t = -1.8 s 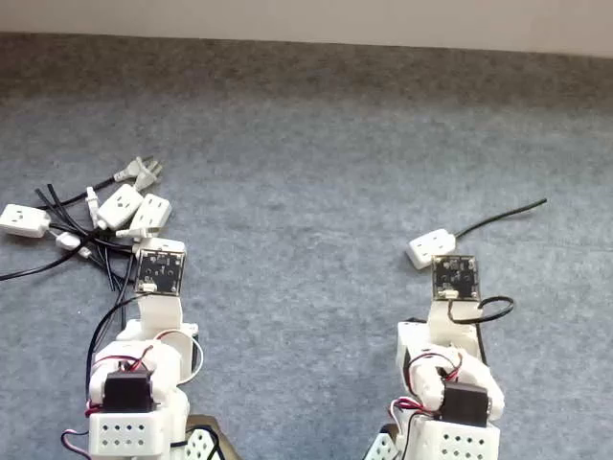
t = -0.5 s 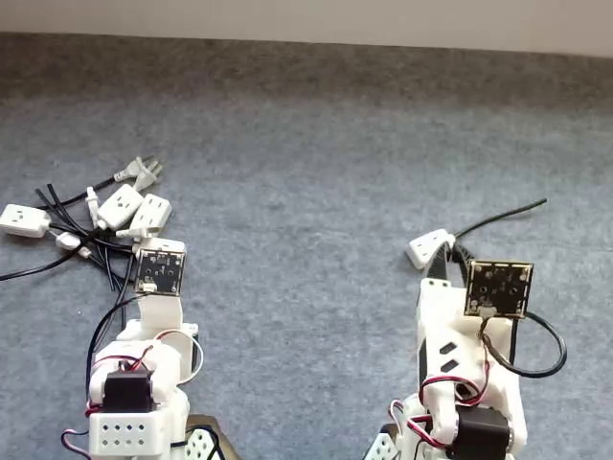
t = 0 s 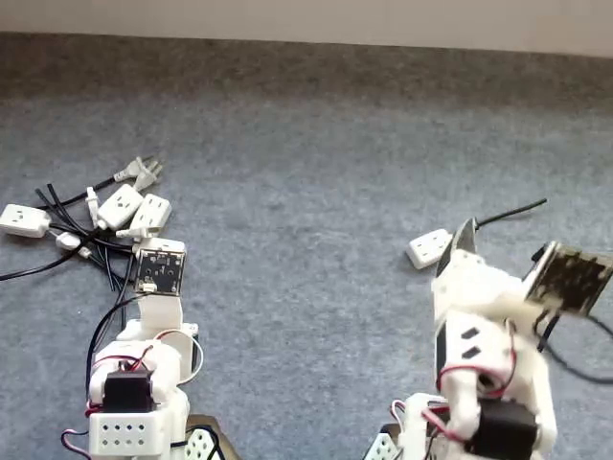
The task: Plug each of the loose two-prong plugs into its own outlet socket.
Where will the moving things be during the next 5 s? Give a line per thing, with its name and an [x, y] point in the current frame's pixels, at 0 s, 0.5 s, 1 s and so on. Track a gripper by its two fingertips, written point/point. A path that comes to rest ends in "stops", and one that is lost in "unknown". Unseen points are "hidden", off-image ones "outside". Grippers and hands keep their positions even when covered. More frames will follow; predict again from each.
white outlet socket with black cord: [433, 247] [433, 247] [433, 247] [429, 243] [425, 238] [393, 232] [358, 236] [333, 249] [318, 257] stops
right gripper: [472, 218]/[546, 246] [460, 209]/[512, 244] [434, 216]/[469, 248] [432, 218]/[459, 244] [430, 220]/[448, 239] [399, 214]/[414, 229] [359, 218]/[377, 229] [326, 233]/[349, 239] [310, 221]/[342, 226] [337, 188]/[381, 197] [412, 234]/[454, 241]

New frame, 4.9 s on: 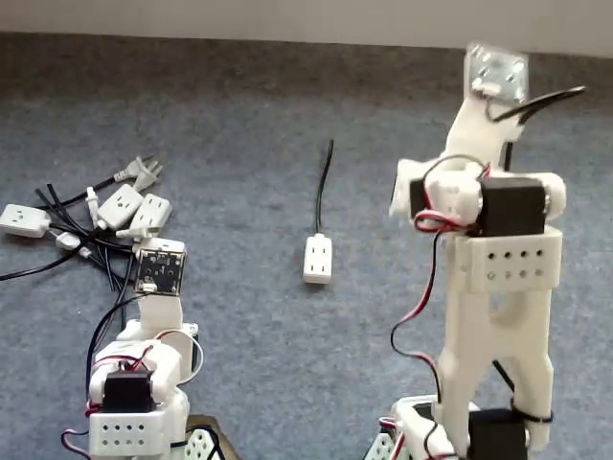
left gripper: [157, 312]/[167, 312] [159, 312]/[168, 312] [114, 277]/[123, 276] [58, 232]/[66, 231] [16, 196]/[24, 197] [37, 197]/[44, 204] [73, 207]/[82, 221] [93, 213]/[105, 240] [113, 218]/[122, 245] [125, 226]/[129, 241] [141, 243]/[143, 255]
right gripper: [414, 220]/[458, 228] [407, 291]/[436, 292] [405, 313]/[426, 313] [404, 323]/[419, 323] [403, 330]/[413, 330] stops

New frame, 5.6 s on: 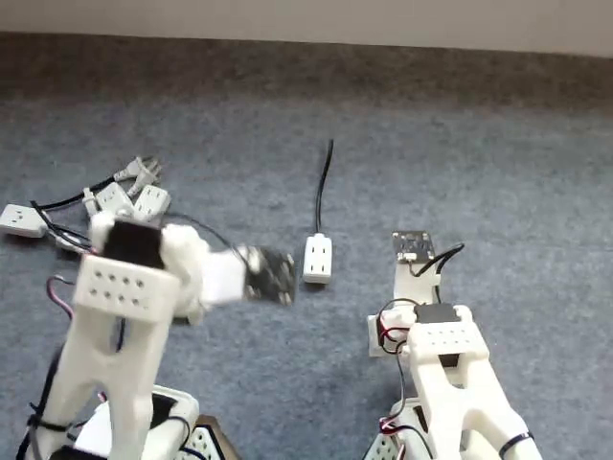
white two-prong plug with black cord: hidden hidden hidden hidden hidden hidden [280, 199] [274, 204] [283, 208] [293, 214] hidden
white outlet socket with black cord: [115, 203] [114, 199] [113, 198] [113, 197] [113, 197] [114, 193] stops
left gripper: [163, 266]/[161, 278] [210, 323]/[206, 334] [226, 331]/[223, 343] [235, 325]/[232, 337] [248, 299]/[248, 311] [272, 226]/[281, 236] [275, 195]/[293, 202] [267, 200]/[288, 205] [275, 204]/[296, 209] [286, 210]/[306, 216] [285, 213]/[305, 218]
right gripper: [402, 329]/[412, 329] [402, 329]/[412, 329] [402, 329]/[412, 329] [402, 329]/[412, 329] [402, 329]/[412, 329] [403, 328]/[413, 328] [405, 323]/[414, 323] [417, 282]/[427, 283] [396, 231]/[406, 230] [300, 237]/[309, 233] [257, 233]/[267, 227]

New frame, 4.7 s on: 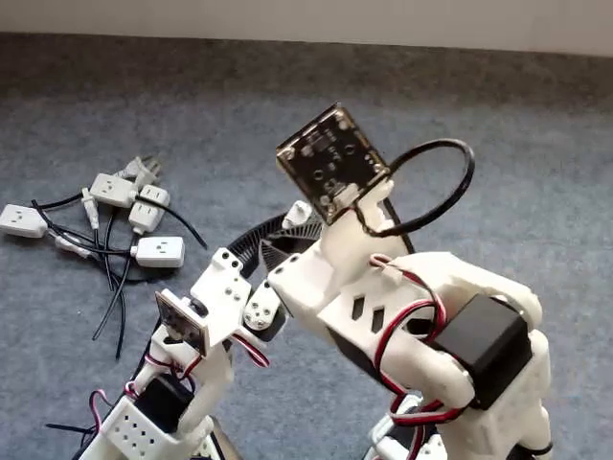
white two-prong plug with black cord: [297, 216] hidden hidden [284, 287] [284, 287] [284, 287] [284, 287] [284, 287] [284, 287] [282, 286] [282, 258]
left gripper: [290, 213]/[310, 218] [282, 213]/[302, 218] [305, 220]/[318, 228] [274, 204]/[282, 209] [264, 207]/[273, 210] [262, 234]/[288, 242] [261, 259]/[297, 273] [268, 272]/[299, 287] [274, 278]/[297, 289] [278, 279]/[291, 287] [277, 252]/[291, 260]
right gripper: [262, 240]/[270, 234] [255, 229]/[264, 222] [305, 186]/[314, 181] [346, 159]/[356, 154] [416, 192]/[427, 190] [456, 252]/[465, 252] [455, 278]/[465, 278] stops

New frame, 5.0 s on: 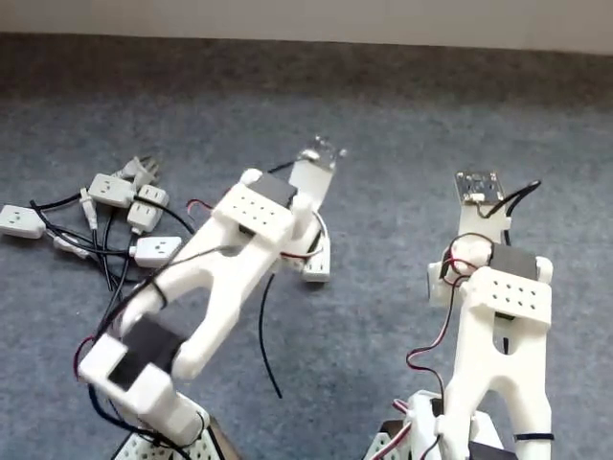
white two-prong plug with black cord: [282, 258] [271, 247] [269, 225] [288, 227] [306, 243] hidden [312, 259] [315, 256] [311, 248] [298, 238] [280, 240]
left gripper: [277, 252]/[291, 260] [267, 234]/[284, 240] [264, 217]/[284, 220] [281, 221]/[303, 226] [297, 235]/[319, 242] [300, 240]/[322, 248] [308, 244]/[325, 253] [314, 244]/[328, 253] [310, 237]/[324, 246] [295, 229]/[311, 236] [276, 231]/[292, 238]
right gripper: [455, 278]/[465, 278] [458, 270]/[467, 270] [435, 236]/[446, 235] [365, 223]/[374, 220] [298, 225]/[306, 221] [269, 228]/[278, 222] [291, 213]/[299, 209] [315, 200]/[323, 196] [329, 195]/[338, 191] [369, 193]/[378, 190] [425, 226]/[435, 225]

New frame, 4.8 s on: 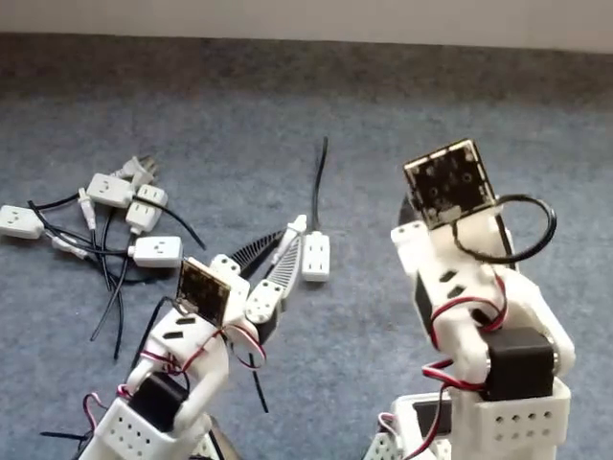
white two-prong plug with black cord: [289, 239] [266, 242] [267, 230] [268, 220] hidden hidden hidden hidden hidden hidden hidden
left gripper: [284, 230]/[301, 237] [262, 232]/[280, 240] [277, 223]/[286, 234] [294, 220]/[294, 234] [312, 240]/[310, 253] [318, 249]/[315, 263] [317, 242]/[314, 256] [318, 243]/[315, 256] [319, 243]/[317, 257] [320, 247]/[317, 261] [320, 250]/[318, 264]
right gripper: [406, 196]/[416, 194] [454, 271]/[464, 272] [454, 308]/[463, 311] [455, 338]/[464, 342] stops

